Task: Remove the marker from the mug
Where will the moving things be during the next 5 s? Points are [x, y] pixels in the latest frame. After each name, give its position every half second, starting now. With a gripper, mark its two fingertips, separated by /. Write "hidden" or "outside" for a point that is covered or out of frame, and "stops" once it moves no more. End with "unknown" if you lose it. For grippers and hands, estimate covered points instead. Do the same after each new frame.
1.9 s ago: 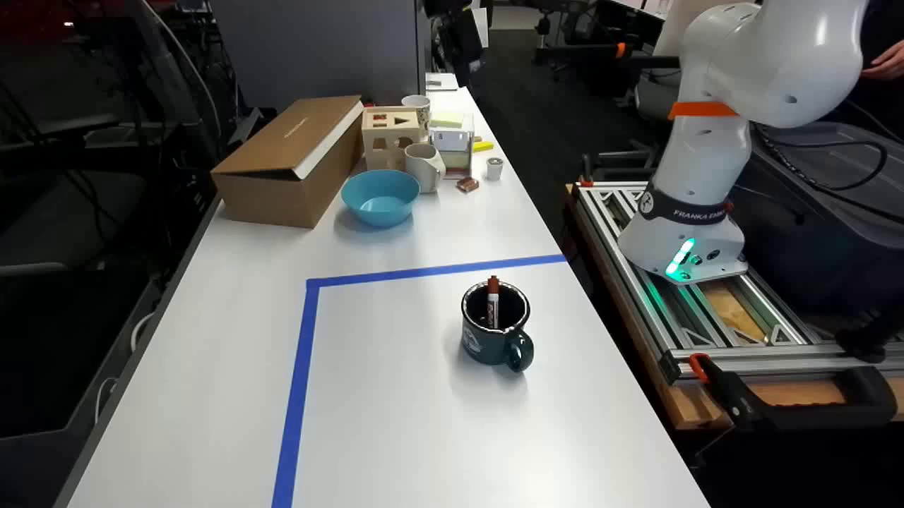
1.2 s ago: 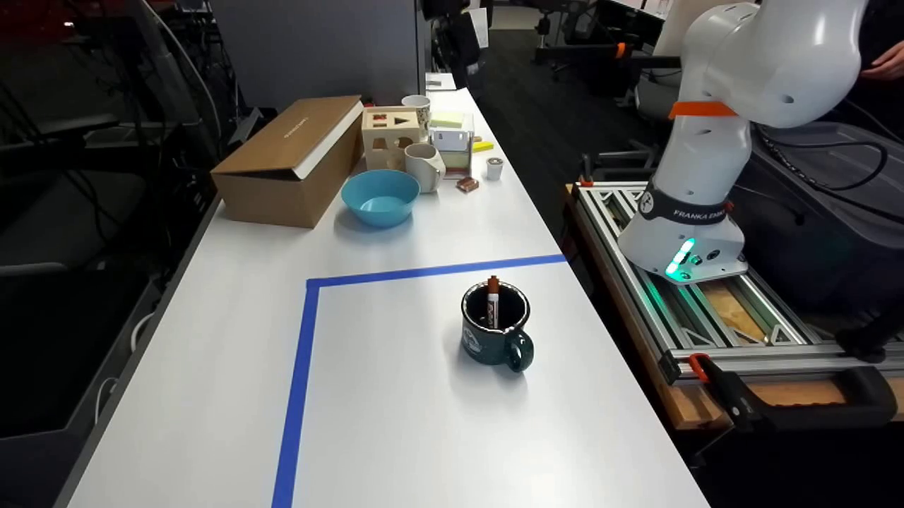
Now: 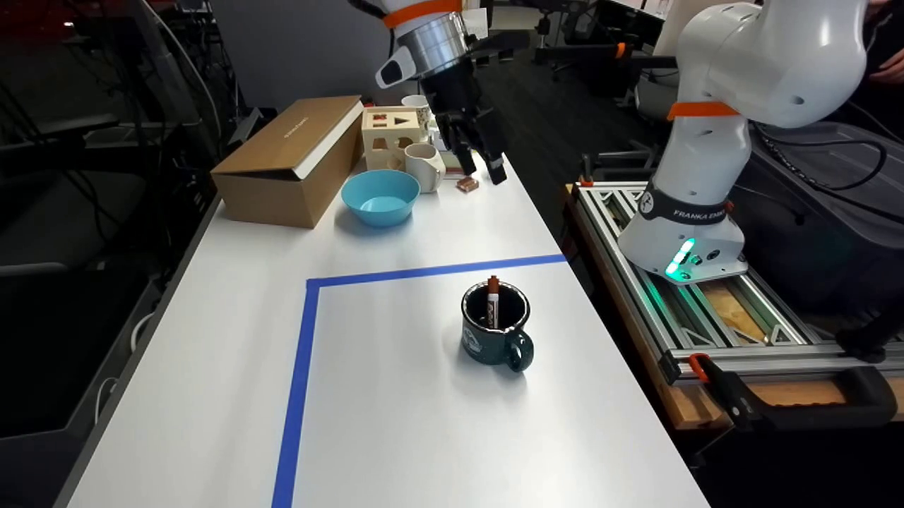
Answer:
gripper: [472, 173]/[500, 181] [479, 200]/[511, 211] [483, 225]/[519, 238] [482, 244]/[519, 257] [484, 259]/[522, 273] [478, 265]/[516, 278] [481, 274]/[514, 287] [483, 278]/[512, 289] [481, 278]/[508, 288] stops

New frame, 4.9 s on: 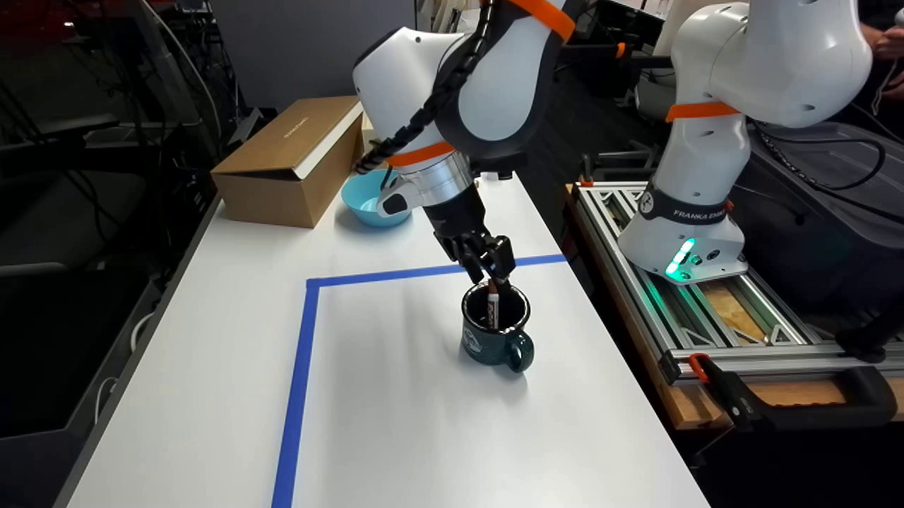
white marker with red-brown cap: [493, 312] [493, 313] [493, 313] [497, 315] [499, 315] [502, 313] [505, 295] [505, 273] [483, 240] [455, 239] [444, 254]
gripper: [479, 280]/[505, 289] [483, 281]/[502, 289] [485, 280]/[506, 288] [494, 283]/[507, 287] [496, 282]/[511, 287] [501, 283]/[508, 286] [508, 273]/[516, 275] [507, 240]/[514, 242] [489, 206]/[495, 207] [464, 205]/[469, 207] [450, 226]/[455, 230]

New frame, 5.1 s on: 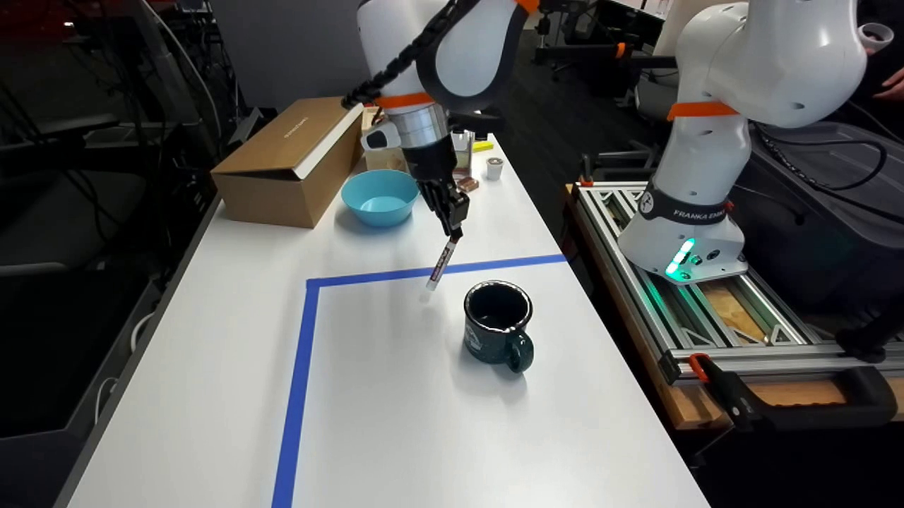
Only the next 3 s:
white marker with red-brown cap: [444, 260] [451, 275] [452, 280] [451, 283] stops
gripper: [452, 233]/[457, 237] [462, 248]/[467, 251] [466, 252]/[471, 255] [467, 257]/[472, 261] [462, 258]/[475, 267] [466, 227]/[494, 244] [470, 192]/[497, 208]

